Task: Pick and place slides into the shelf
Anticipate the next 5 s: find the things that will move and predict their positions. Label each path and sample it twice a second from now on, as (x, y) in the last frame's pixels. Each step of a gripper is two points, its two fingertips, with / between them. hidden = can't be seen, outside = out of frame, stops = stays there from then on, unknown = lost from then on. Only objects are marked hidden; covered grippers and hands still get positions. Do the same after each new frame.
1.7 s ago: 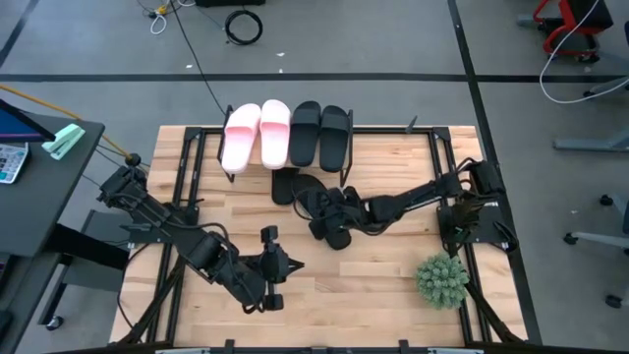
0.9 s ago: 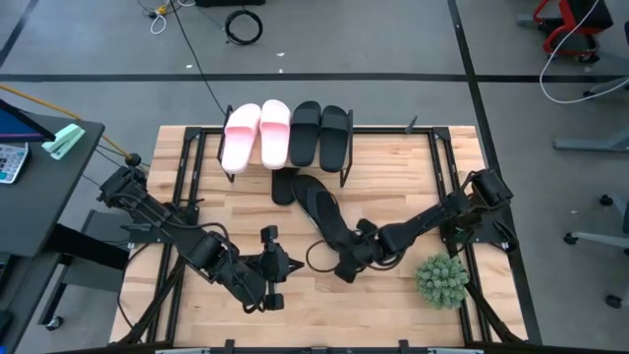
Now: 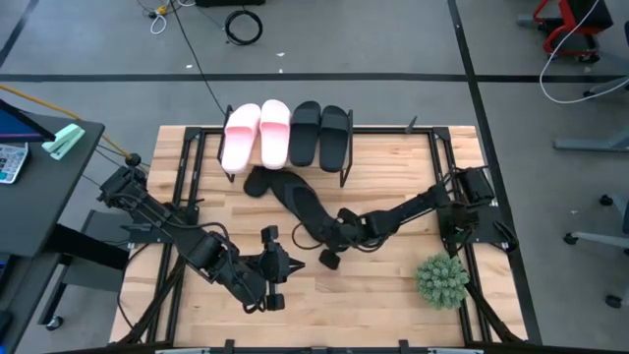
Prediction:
black flip-flop: (302, 205) (302, 205) (303, 205) (308, 212) (317, 221) (321, 218) (321, 225) (315, 230) stops
robot's left gripper: (305, 264)/(305, 266) (304, 265)/(304, 265) (303, 264)/(303, 265) (301, 265)/(301, 267) (298, 265)/(299, 267) (295, 271)/(296, 272) (294, 275)/(294, 275) (294, 276)/(294, 278) stops
robot's right gripper: (323, 239)/(323, 239) (321, 243)/(321, 243) (315, 210)/(315, 210) (316, 220)/(316, 220) (330, 239)/(330, 239) (329, 207)/(329, 207) (323, 232)/(323, 232) (309, 228)/(309, 228) (325, 243)/(325, 242) (328, 263)/(328, 260) (333, 293)/(329, 279)

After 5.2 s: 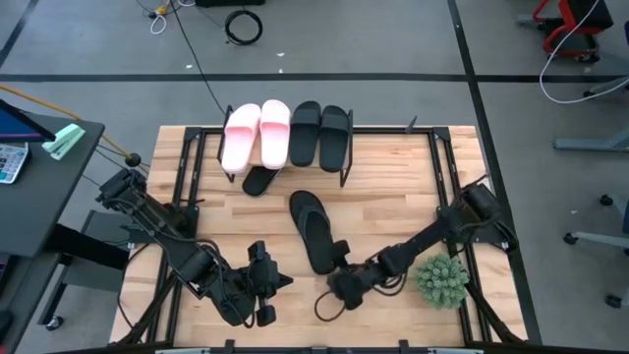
black flip-flop: (313, 231) (312, 229) (307, 216) (312, 190) (320, 176) (331, 171) stops
robot's left gripper: (293, 281)/(293, 282) (292, 281)/(292, 283) (292, 281)/(292, 283) (292, 281)/(292, 283) (289, 287)/(289, 288) (289, 288)/(289, 289) (289, 287)/(289, 288) (264, 224)/(264, 225) (273, 209)/(273, 209) (263, 193)/(264, 193) (255, 189)/(256, 189)
robot's right gripper: (327, 285)/(323, 271) (323, 276)/(320, 263) (314, 256)/(314, 252) (309, 220)/(309, 220) (316, 203)/(316, 203) (334, 200)/(335, 199) (323, 210)/(324, 206) (332, 269)/(331, 265) (357, 268)/(357, 265) (356, 262)/(357, 259) (356, 262)/(356, 259)

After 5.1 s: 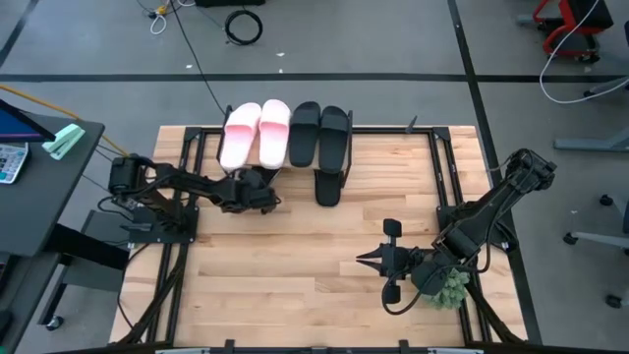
black flip-flop: (272, 165) (280, 170) (283, 172) (283, 174) (288, 178) (294, 182) (293, 175) stops
robot's left gripper: (256, 190)/(256, 190) (285, 196)/(285, 196) (284, 202)/(285, 202) (295, 200)/(295, 200) (300, 207)/(300, 208) (304, 219)/(305, 219) (303, 202)/(303, 202) (312, 205)/(313, 206) (286, 209)/(286, 210) (230, 214)/(228, 216) (232, 220)/(231, 221)
robot's right gripper: (356, 262)/(356, 259) (356, 261)/(356, 258) (356, 260)/(356, 258) (356, 260)/(356, 258) (357, 260)/(357, 258) (357, 260)/(357, 258) (357, 260)/(357, 258) (357, 261)/(357, 259) (364, 237)/(364, 235) (388, 229)/(387, 227) (405, 222)/(404, 221)

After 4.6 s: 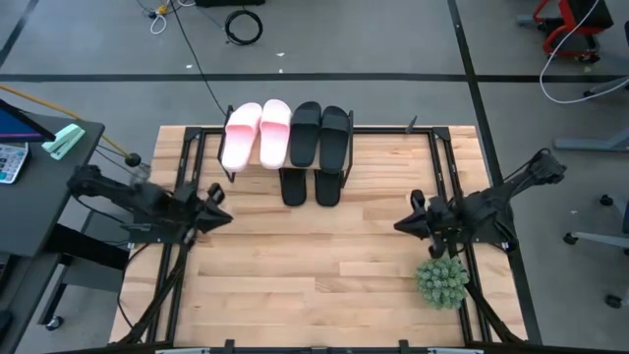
robot's left gripper: (230, 218)/(229, 220) (233, 220)/(232, 222) (221, 213)/(220, 215) (220, 213)/(219, 216) (223, 217)/(222, 218) (233, 224)/(232, 226) (239, 229)/(238, 231) stops
robot's right gripper: (393, 229)/(392, 227) (403, 221)/(402, 219) (402, 219)/(402, 218) (401, 224)/(401, 223) (400, 233)/(400, 231) stops

